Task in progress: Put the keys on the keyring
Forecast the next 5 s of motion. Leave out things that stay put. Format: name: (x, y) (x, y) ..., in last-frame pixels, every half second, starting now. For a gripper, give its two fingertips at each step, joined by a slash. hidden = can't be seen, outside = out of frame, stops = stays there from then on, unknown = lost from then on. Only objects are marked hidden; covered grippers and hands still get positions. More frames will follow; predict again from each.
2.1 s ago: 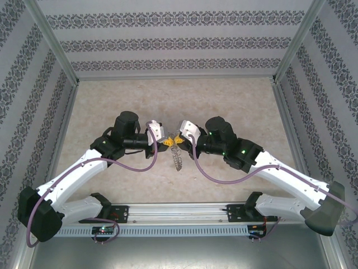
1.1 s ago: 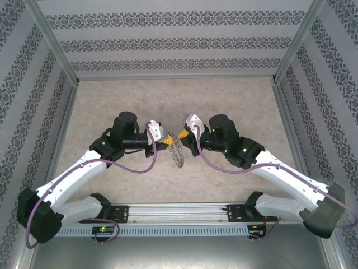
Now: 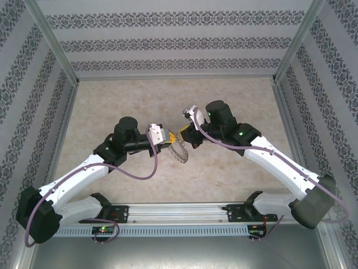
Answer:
metal keyring disc with small rings: (178, 147) (178, 146) (179, 148) (181, 151) (181, 152) (181, 154) (182, 154) (182, 155) (181, 155) (183, 153) (183, 152)
robot's left gripper: (175, 139)/(175, 139) (176, 139)/(176, 139) (177, 140)/(177, 141) (179, 142)/(179, 143) (179, 144)/(179, 144) (179, 144)/(179, 144) (180, 141)/(180, 145) (180, 144)/(180, 148) (181, 146)/(181, 147) stops
robot's right gripper: (180, 133)/(180, 133) (182, 134)/(185, 131) (187, 137)/(190, 131) (183, 144)/(184, 139) (182, 144)/(183, 141) (183, 143)/(183, 143) (184, 145)/(184, 144) (184, 147)/(184, 147) (184, 147)/(184, 146) (186, 146)/(188, 141) (184, 147)/(185, 144)

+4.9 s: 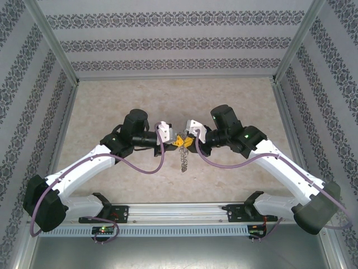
robot's right gripper: (184, 147)/(185, 144) (185, 147)/(185, 146) (186, 146)/(186, 146) (191, 146)/(192, 140) (187, 144)/(189, 140) (188, 143)/(188, 143) (187, 145)/(187, 144) (187, 147)/(187, 147) (188, 147)/(188, 147) (188, 147)/(188, 147) (191, 145)/(192, 140)

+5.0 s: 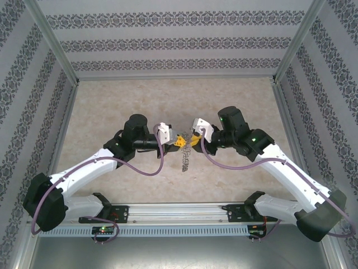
robot's right gripper: (191, 145)/(192, 140) (189, 144)/(189, 143) (192, 141)/(194, 136) (189, 142)/(190, 138) (189, 142)/(189, 142) (189, 145)/(189, 145) (189, 146)/(189, 146) (189, 145)/(189, 144) (192, 143)/(193, 139) (191, 142)/(191, 141) (196, 141)/(198, 135)

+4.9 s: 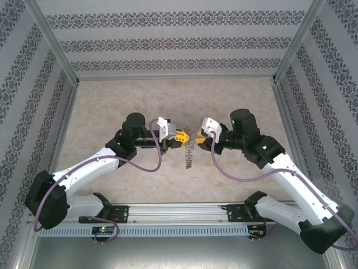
robot's right gripper: (196, 141)/(198, 135) (190, 141)/(191, 137) (191, 141)/(191, 141) (190, 143)/(190, 143) (190, 145)/(190, 145) (189, 145)/(189, 145) (189, 145)/(189, 145) (189, 145)/(189, 145) (193, 146)/(194, 142) (196, 144)/(198, 137) (198, 143)/(200, 136)

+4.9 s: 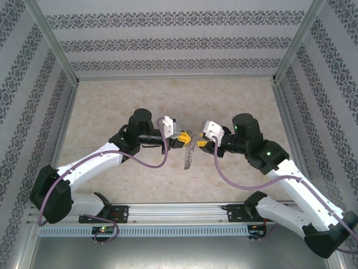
robot's left gripper: (191, 141)/(191, 141) (190, 140)/(190, 140) (189, 139)/(189, 140) (189, 140)/(189, 140) (189, 141)/(189, 142) (188, 142)/(188, 143) (187, 143)/(187, 146) (187, 144)/(186, 147) (186, 143)/(186, 146) (187, 144)/(187, 144) (189, 141)/(189, 142)
robot's right gripper: (198, 143)/(200, 136) (199, 141)/(201, 135) (196, 143)/(198, 137) (194, 143)/(195, 137) (190, 142)/(191, 139) (190, 142)/(190, 142) (190, 144)/(190, 143) (189, 144)/(189, 144) (189, 144)/(189, 144) (189, 144)/(189, 144) (191, 144)/(191, 141)

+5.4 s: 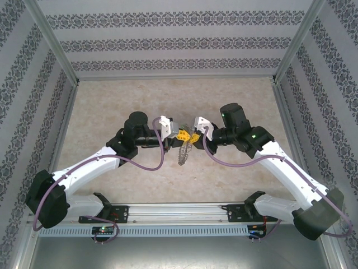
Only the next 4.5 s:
metal keyring disc with small rings: (186, 145) (190, 149) (189, 150) (188, 152) (188, 153) (189, 151) (190, 149) (190, 147) (188, 147) (186, 151)

